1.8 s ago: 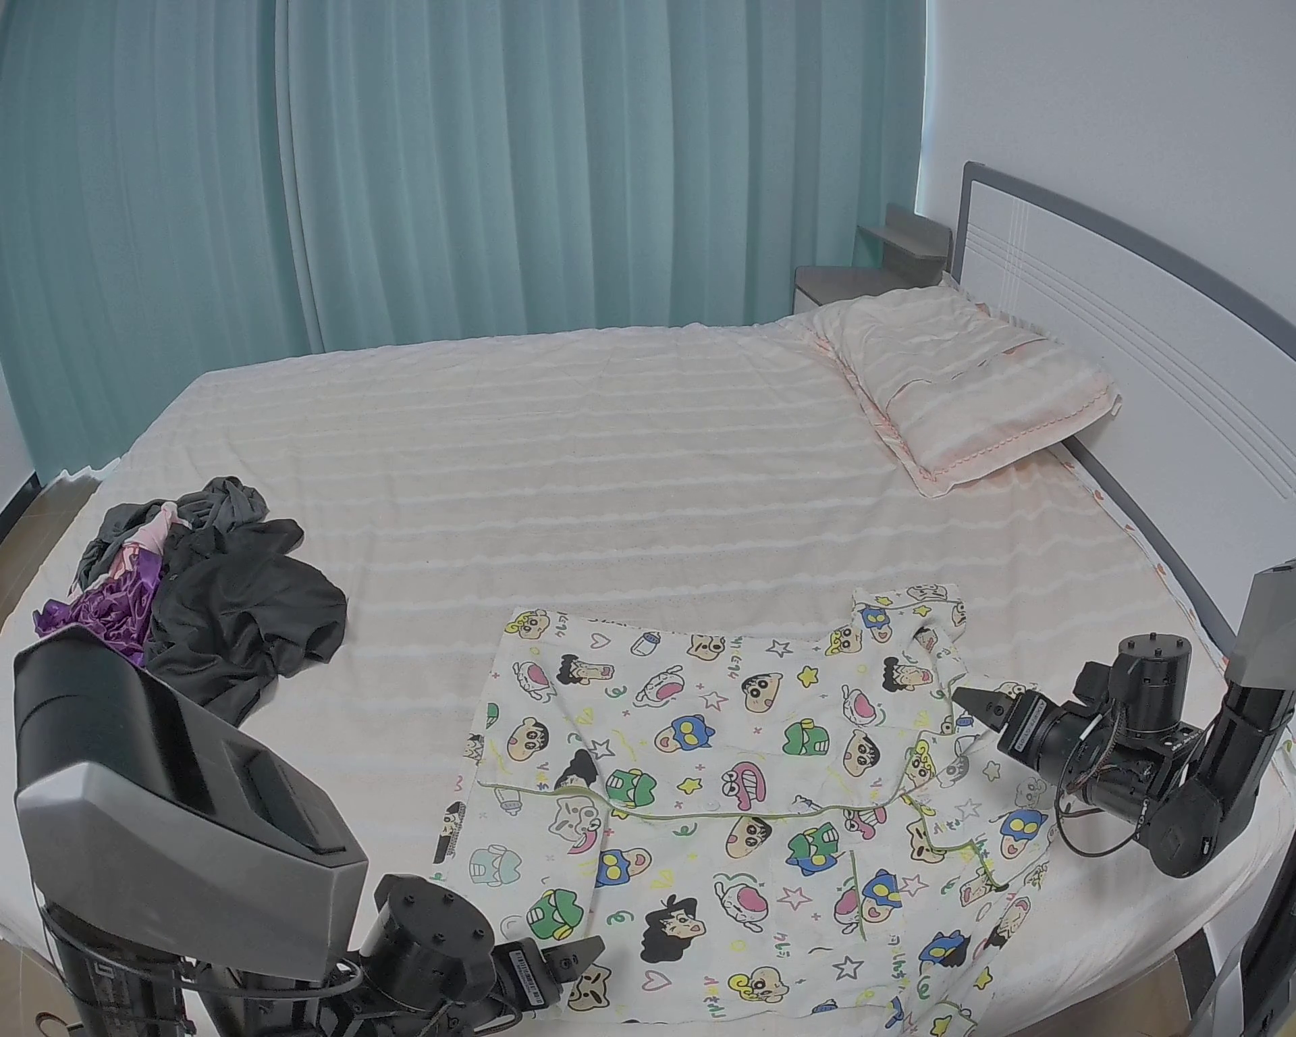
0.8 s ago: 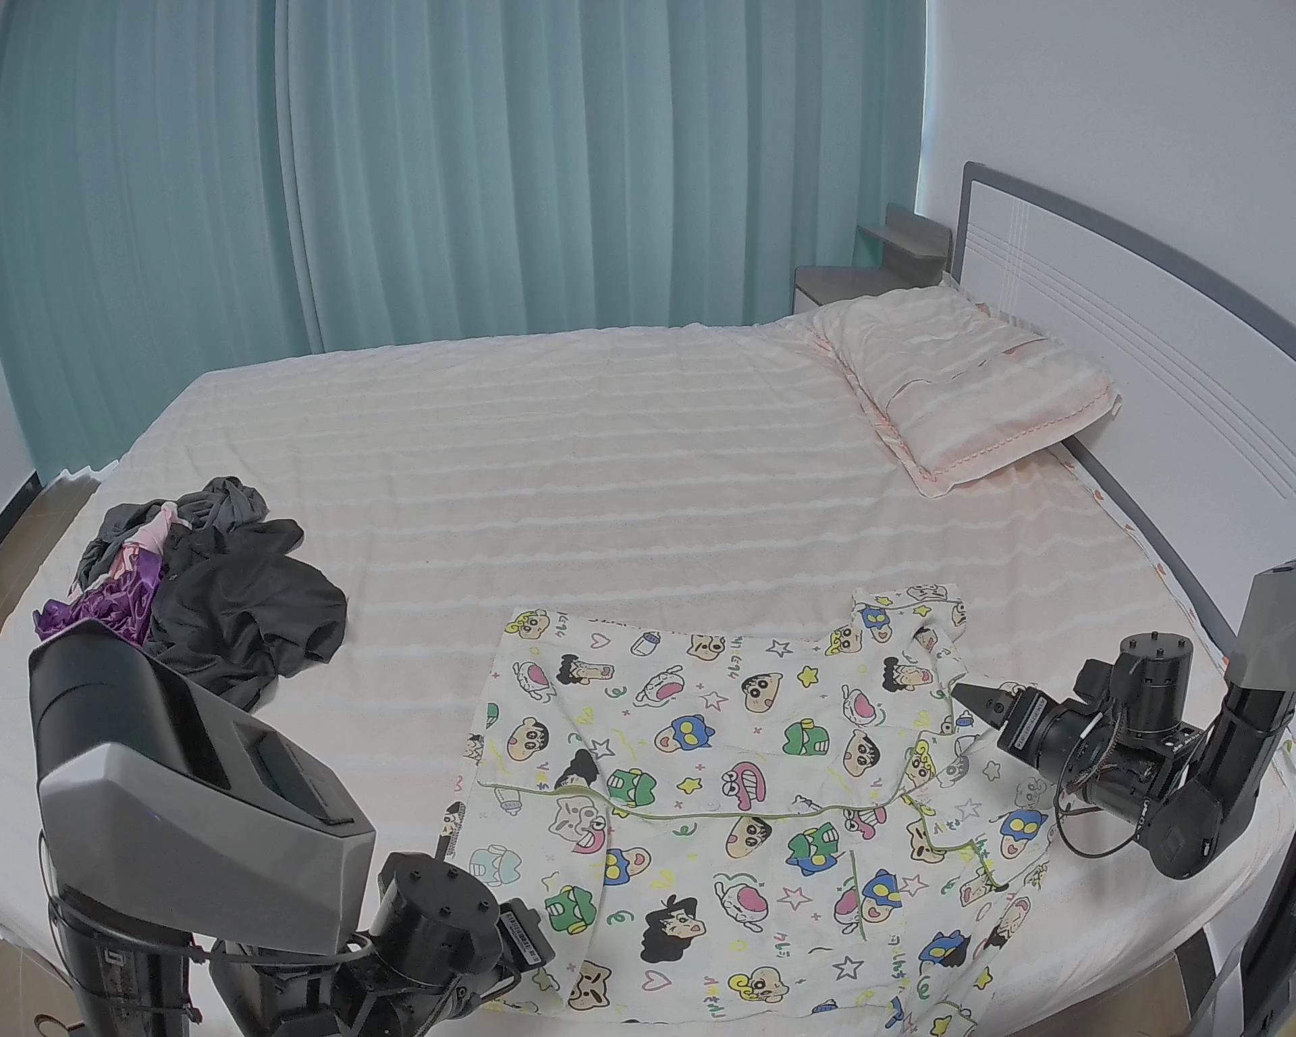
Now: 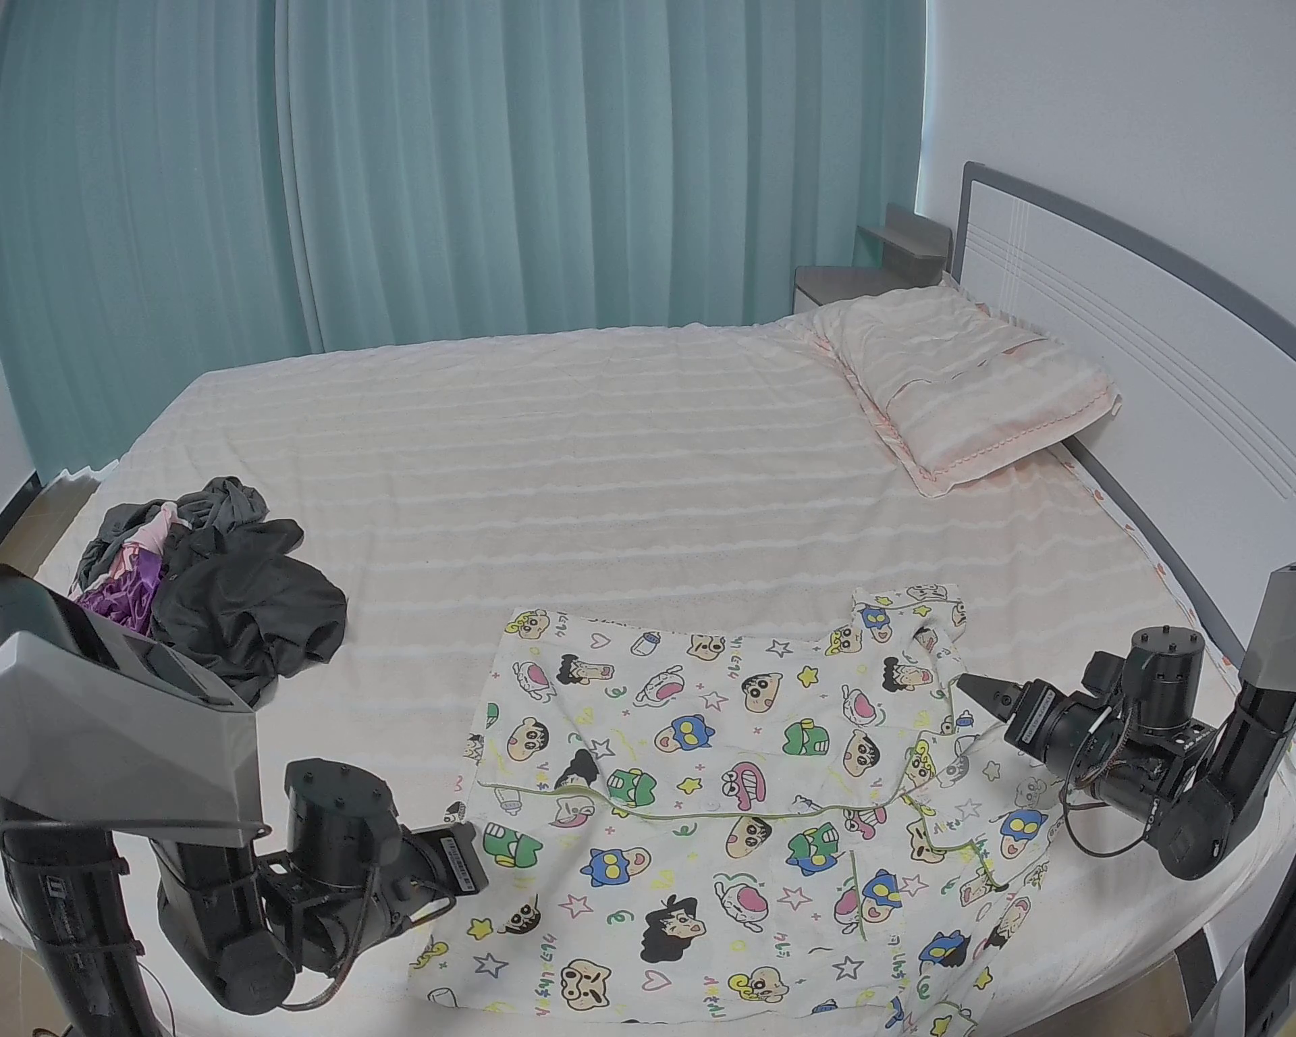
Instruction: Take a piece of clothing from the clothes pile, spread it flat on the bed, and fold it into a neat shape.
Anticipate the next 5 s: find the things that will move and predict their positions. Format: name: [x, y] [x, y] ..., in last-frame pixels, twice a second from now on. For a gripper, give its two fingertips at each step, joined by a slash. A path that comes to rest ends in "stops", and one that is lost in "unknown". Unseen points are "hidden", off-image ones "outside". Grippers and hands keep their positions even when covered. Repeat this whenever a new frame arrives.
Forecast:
robot's left gripper: [461, 827]/[465, 827] [431, 810]/[435, 810] [418, 799]/[421, 798] [388, 809]/[454, 780] [440, 813]/[506, 790] [466, 802]/[473, 799] [439, 784]/[443, 782] [394, 790]/[459, 760] [389, 817]/[445, 769] [421, 844]/[480, 795] [434, 850]/[499, 805]
robot's right gripper: [963, 681]/[1020, 718] [965, 678]/[1021, 716] [967, 679]/[1024, 716] [969, 675]/[1025, 713] [969, 676]/[1025, 713] [969, 675]/[1025, 713] [969, 676]/[1025, 713] [986, 645]/[1040, 687] [975, 559]/[1029, 609] [952, 566]/[1004, 614] [938, 573]/[991, 620]

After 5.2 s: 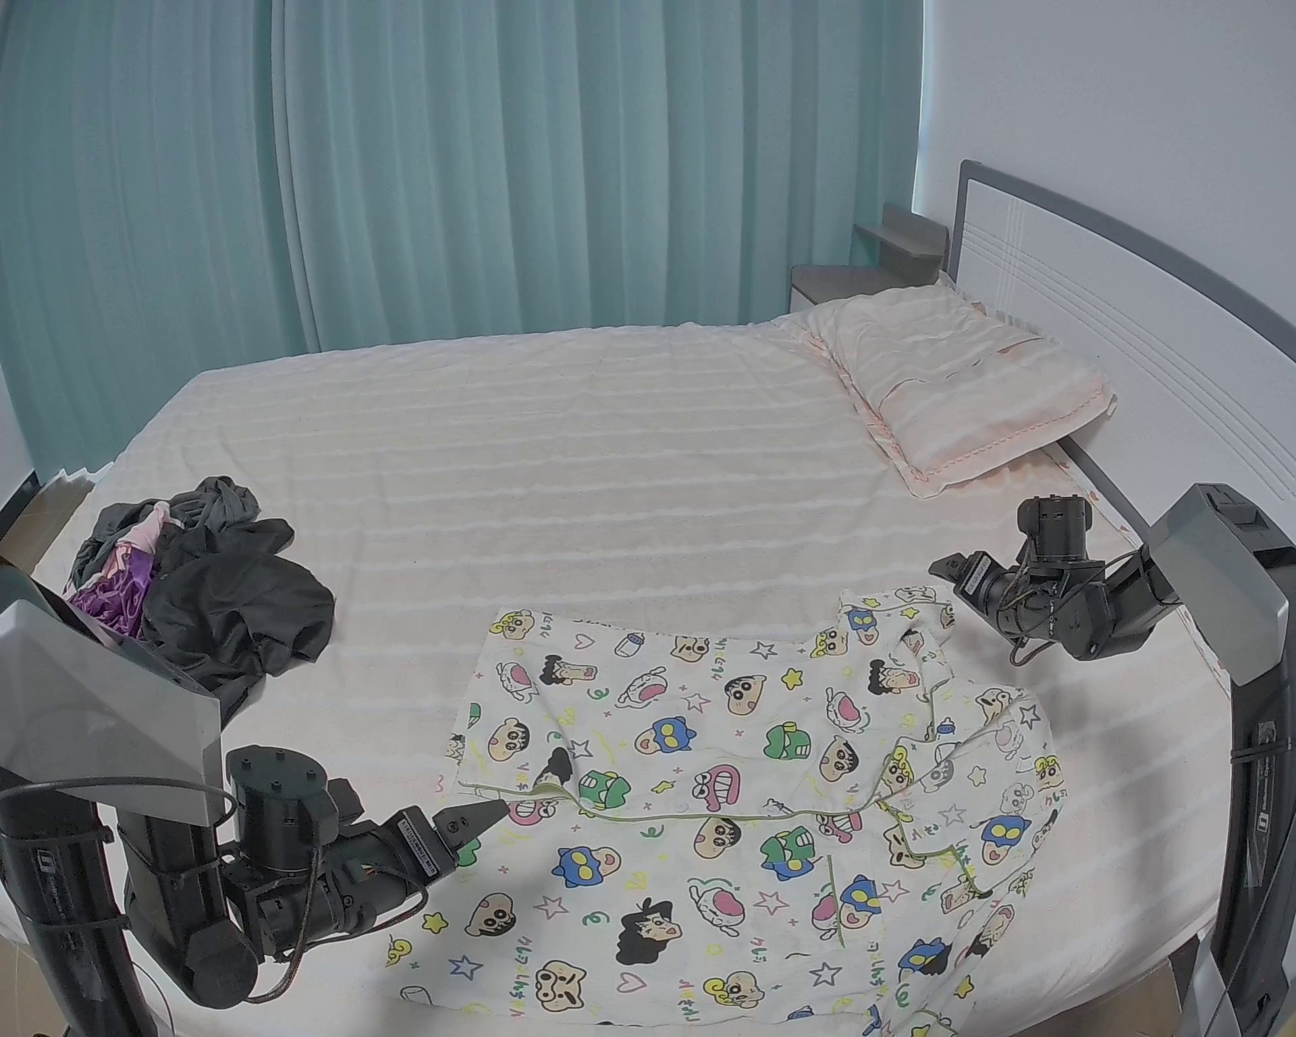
robot's right gripper: [938, 571]/[991, 618] [923, 582]/[980, 623] [910, 630]/[971, 660] [923, 643]/[947, 652] [960, 651]/[963, 652] [931, 597]/[991, 628] [914, 590]/[972, 622] [927, 607]/[935, 611] [936, 564]/[938, 566] [929, 548]/[967, 583] [952, 553]/[1005, 595]

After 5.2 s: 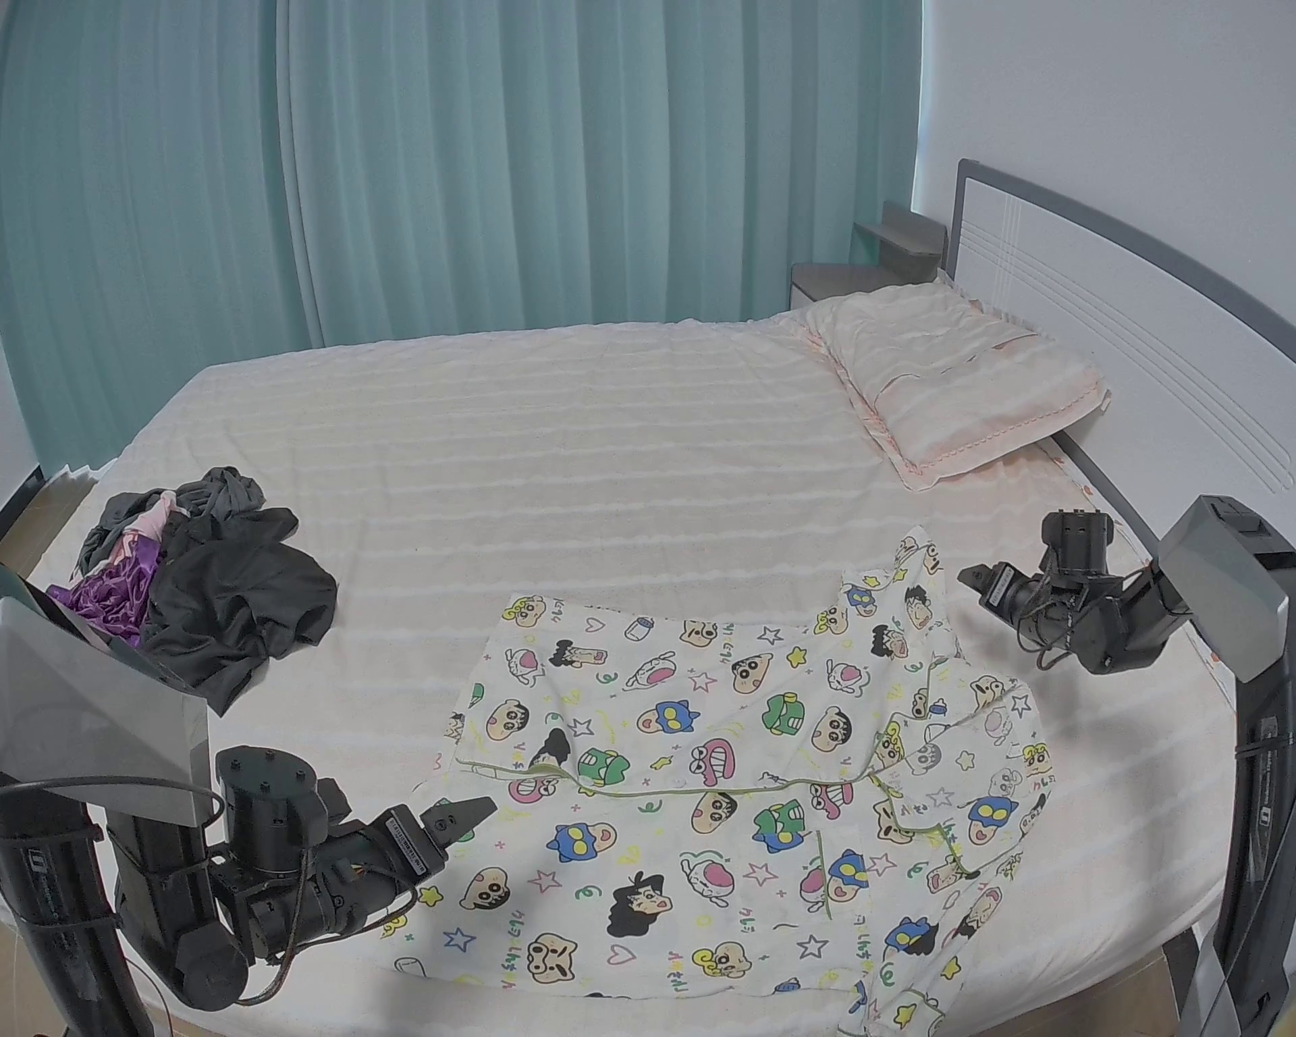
white cartoon-print pajama shirt: [721, 798] [719, 727] [717, 712] [716, 697] stops
robot's left gripper: [424, 852]/[489, 806] [419, 851]/[484, 803] [389, 878]/[466, 842] [396, 854]/[465, 805] [418, 833]/[487, 785] [441, 796]/[457, 784] [445, 785]/[448, 783] stops
robot's right gripper: [965, 577]/[1020, 617] [1004, 668]/[1063, 700] [969, 745]/[1033, 762] [934, 803]/[1000, 814] [931, 830]/[997, 840] [913, 840]/[982, 846] [855, 836]/[933, 835] [847, 837]/[923, 835] [918, 849]/[922, 849] [991, 847]/[997, 847] [950, 849]/[1019, 836]

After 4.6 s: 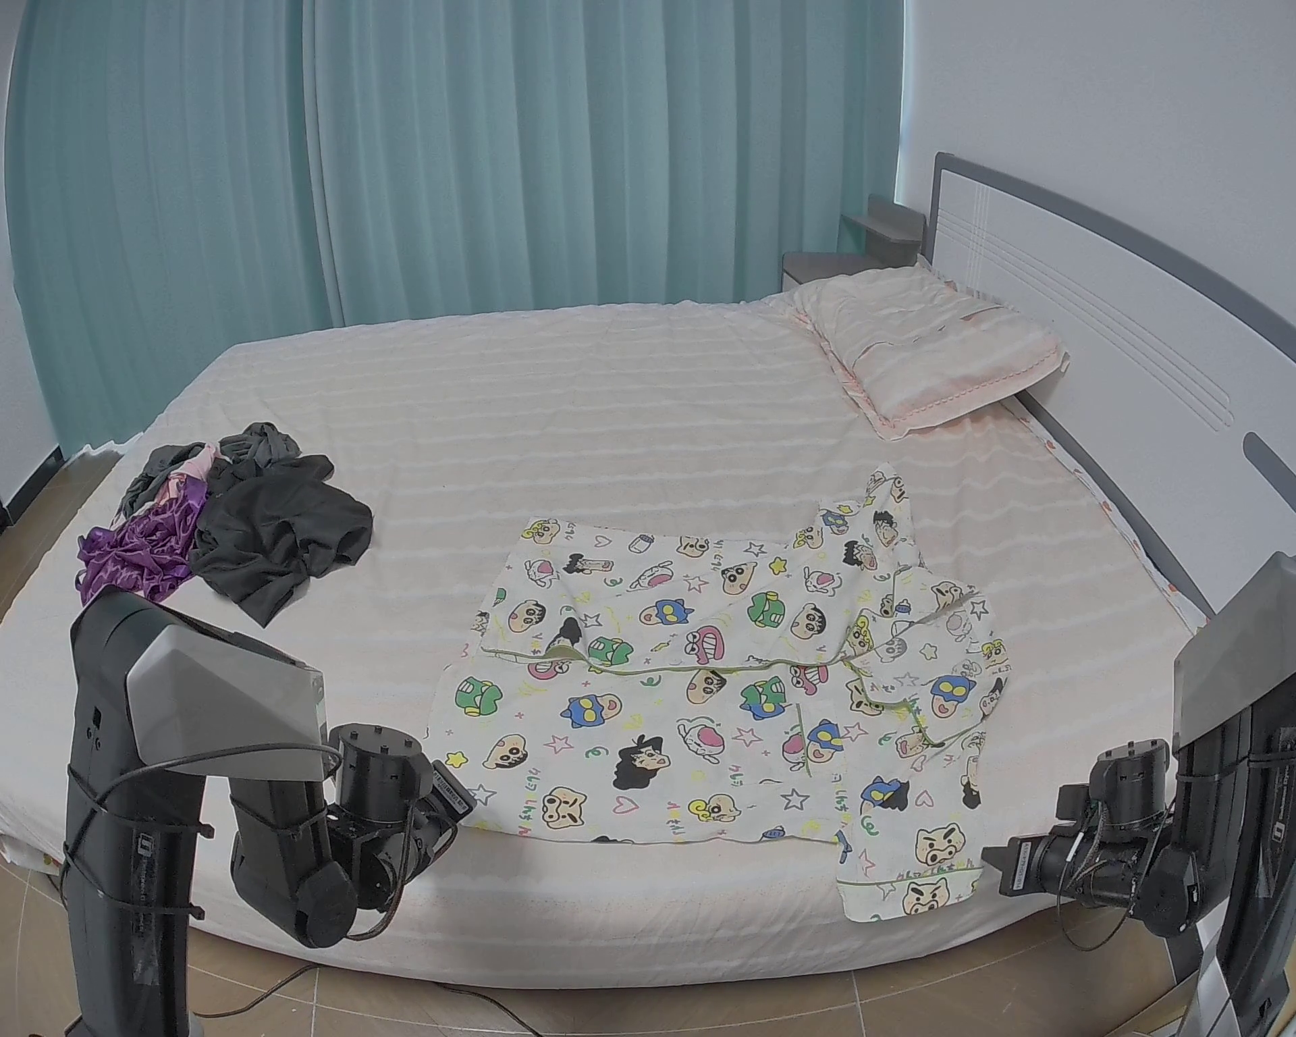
robot's right gripper: [988, 851]/[1010, 849] [945, 840]/[1014, 826] [920, 823]/[971, 811] [969, 731]/[972, 731] [974, 692]/[979, 692] [996, 703]/[1055, 707] [952, 808]/[1011, 794] [922, 835]/[982, 814] [943, 830]/[948, 828] [952, 849]/[955, 848] [977, 878]/[980, 877]

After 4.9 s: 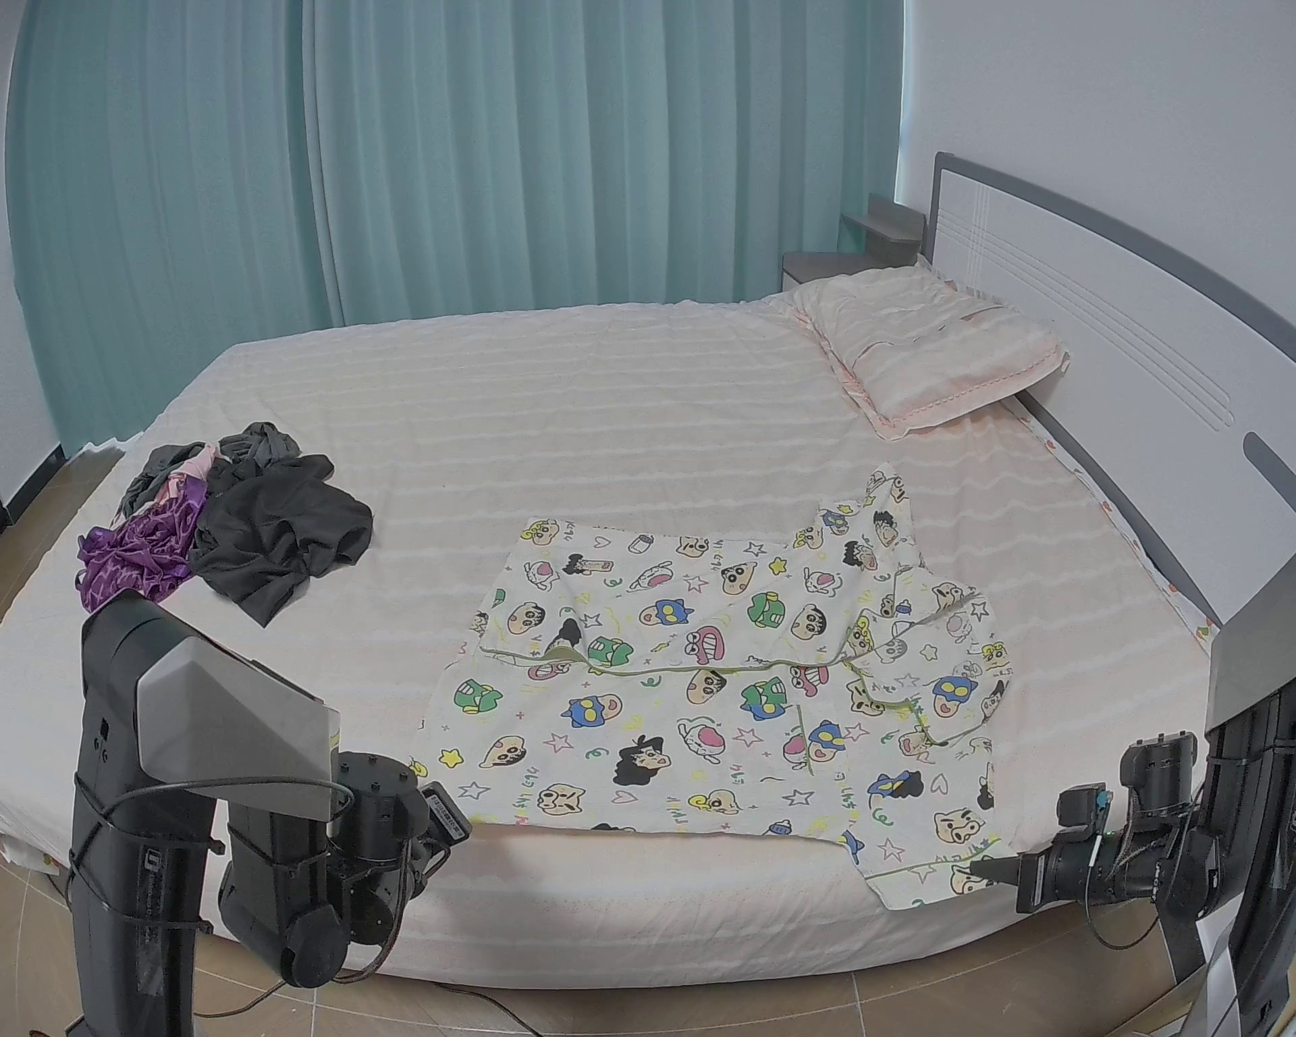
white cartoon-print pajama shirt: [723, 687] [724, 705] [726, 723] [729, 743] [731, 753] [733, 764] [733, 753] [733, 738] [733, 724] [733, 712] [733, 706]
robot's left gripper: [424, 793]/[427, 791] [418, 825]/[422, 824] [418, 858]/[422, 858] [418, 873]/[422, 872] [411, 906]/[416, 906] [418, 894]/[422, 894] [434, 834]/[438, 833] [431, 852]/[436, 851] [429, 811]/[434, 809] [439, 759]/[443, 756] [447, 738]/[450, 736]
robot's right gripper: [974, 867]/[977, 866] [990, 897]/[993, 896] [1008, 926]/[1011, 924] [1019, 946]/[1022, 943] [1023, 963]/[1025, 961] [1024, 954]/[1026, 952] [1024, 862]/[1027, 861] [1016, 803]/[1018, 802] [1007, 773]/[1010, 773] [1004, 730]/[1007, 730] [994, 699]/[997, 699]

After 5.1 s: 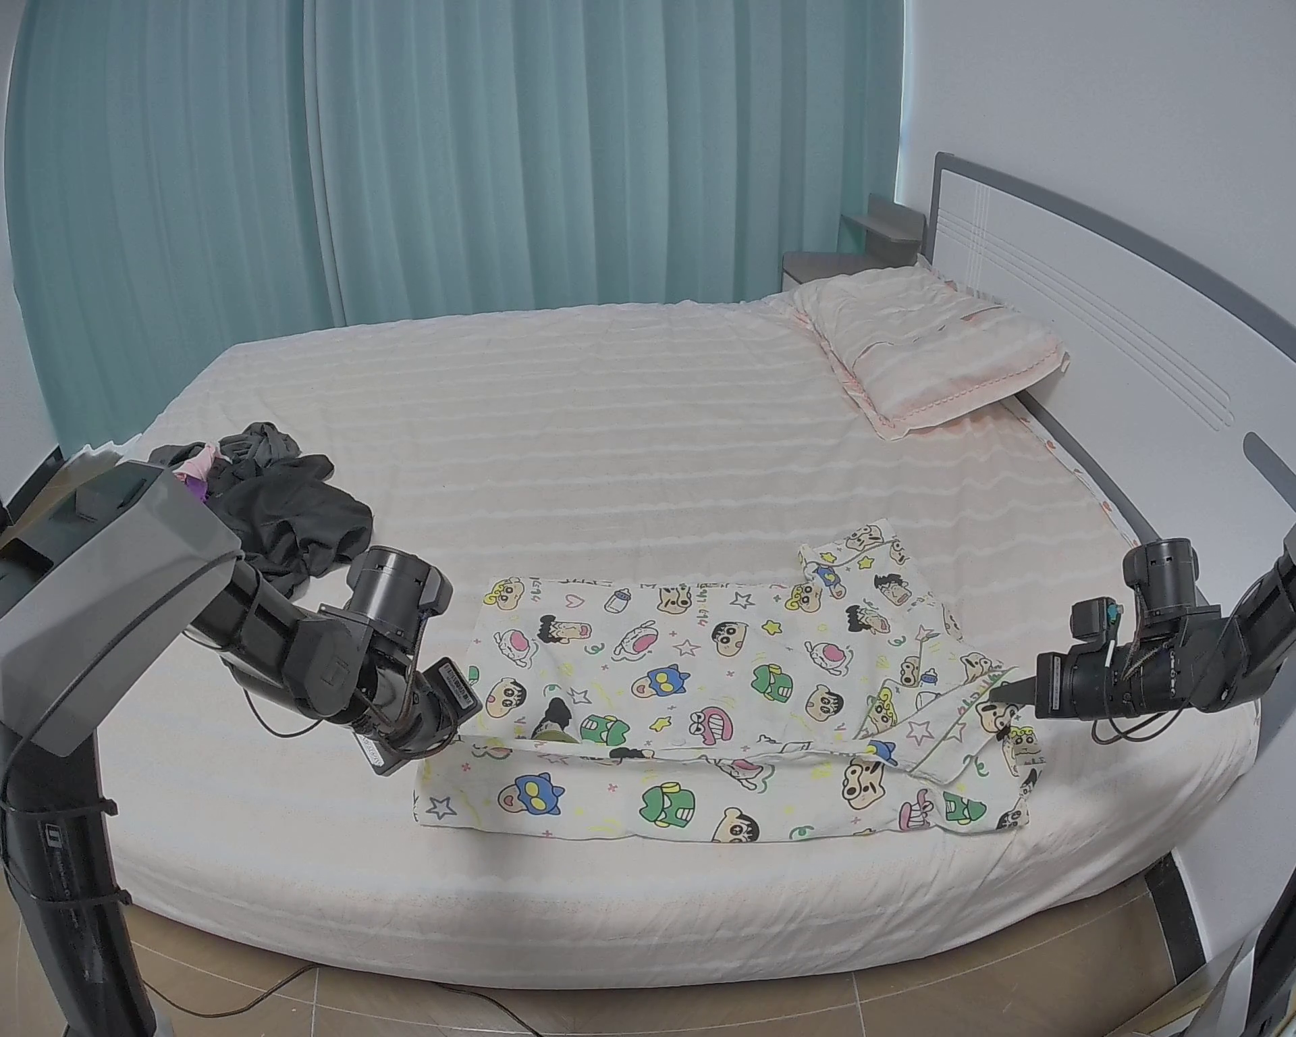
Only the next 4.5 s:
robot's left gripper: [446, 735]/[449, 732] [455, 732]/[459, 729] [464, 727]/[467, 725] [469, 721]/[474, 716] [421, 755]/[487, 696] [420, 781]/[476, 700] [429, 791]/[484, 707] [429, 794]/[484, 711] [430, 798]/[485, 715] [430, 811]/[486, 731]
robot's right gripper: [993, 696]/[995, 696] [985, 680]/[987, 680] [978, 671]/[981, 672] [969, 670]/[974, 672] [958, 649]/[1006, 697] [934, 663]/[985, 718] [916, 668]/[974, 714] [950, 705]/[956, 709] [967, 706]/[970, 708] [968, 726]/[971, 728]

